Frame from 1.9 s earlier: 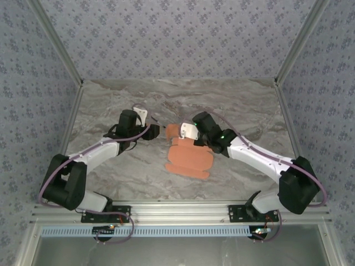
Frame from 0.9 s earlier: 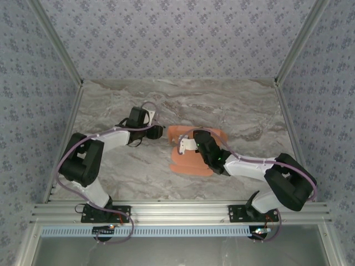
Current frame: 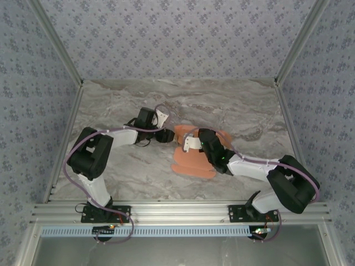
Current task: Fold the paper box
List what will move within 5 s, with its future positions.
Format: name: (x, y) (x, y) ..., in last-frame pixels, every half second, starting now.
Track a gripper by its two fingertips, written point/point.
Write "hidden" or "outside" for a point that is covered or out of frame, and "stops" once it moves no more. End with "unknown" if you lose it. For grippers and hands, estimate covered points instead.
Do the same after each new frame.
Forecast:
robot's left gripper: (167, 133)/(174, 136) (173, 131)/(178, 135) (177, 133)/(181, 137) (179, 134)/(183, 138) (181, 135)/(185, 139) (181, 136)/(185, 140) (181, 138)/(185, 141) (184, 139)/(187, 142) (183, 138)/(188, 141) (184, 136)/(188, 139) (183, 135)/(188, 138)

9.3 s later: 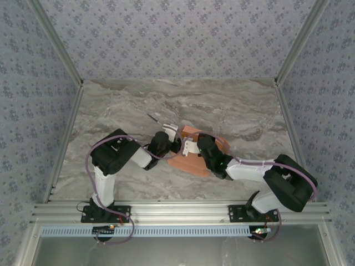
robot's left gripper: (175, 133)/(184, 137) (179, 132)/(184, 135) (181, 132)/(184, 133) (182, 131)/(183, 131) (179, 132)/(184, 133) (175, 131)/(184, 136) (174, 129)/(184, 134) (178, 129)/(185, 134) (179, 128)/(187, 133) (180, 128)/(186, 131) (180, 127)/(185, 129)

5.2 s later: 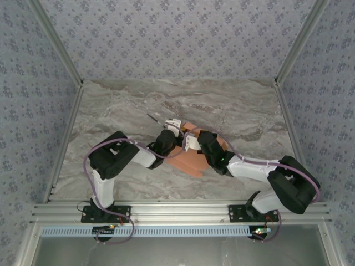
orange paper box: (194, 150) (194, 151) (194, 151) (194, 152) (194, 152) (193, 150) (193, 150) (193, 151) (192, 151) (186, 149) (181, 146)
robot's left gripper: (180, 126)/(184, 127) (181, 125)/(185, 126) (177, 127)/(186, 131) (177, 130)/(184, 134) (179, 131)/(183, 132) (180, 129)/(182, 129) (183, 129)/(184, 130) (184, 131)/(185, 131) (181, 132)/(181, 133) (171, 131)/(171, 132) (163, 129)/(164, 129)
robot's right gripper: (201, 133)/(201, 132) (201, 132)/(202, 132) (202, 133)/(202, 133) (202, 134)/(202, 134) (202, 134)/(202, 134) (201, 133)/(201, 133) (202, 133)/(202, 132) (202, 133)/(202, 133) (198, 141)/(202, 133) (194, 141)/(204, 129) (195, 130)/(210, 125)

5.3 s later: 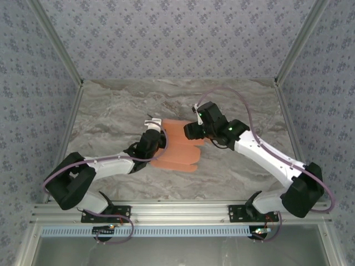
robot's right gripper: (188, 129)/(201, 126) (186, 129)/(198, 127) (180, 128)/(191, 128) (181, 130)/(193, 130) (192, 148)/(205, 148) (188, 144)/(201, 145) (184, 139)/(196, 140) (179, 141)/(189, 140) (181, 142)/(191, 140) (196, 140)/(207, 136) (216, 128)/(227, 127)

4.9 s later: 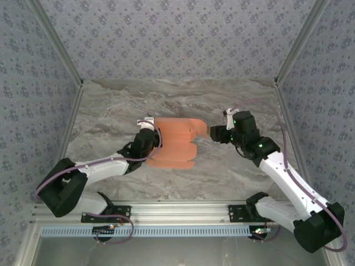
robot's right gripper: (212, 129)/(224, 128) (207, 130)/(217, 129) (195, 133)/(203, 131) (189, 138)/(197, 134) (185, 136)/(192, 132) (187, 132)/(191, 130) (190, 129)/(192, 128) (191, 127)/(193, 127) (194, 128)/(195, 128) (183, 128)/(192, 127) (180, 128)/(193, 125)

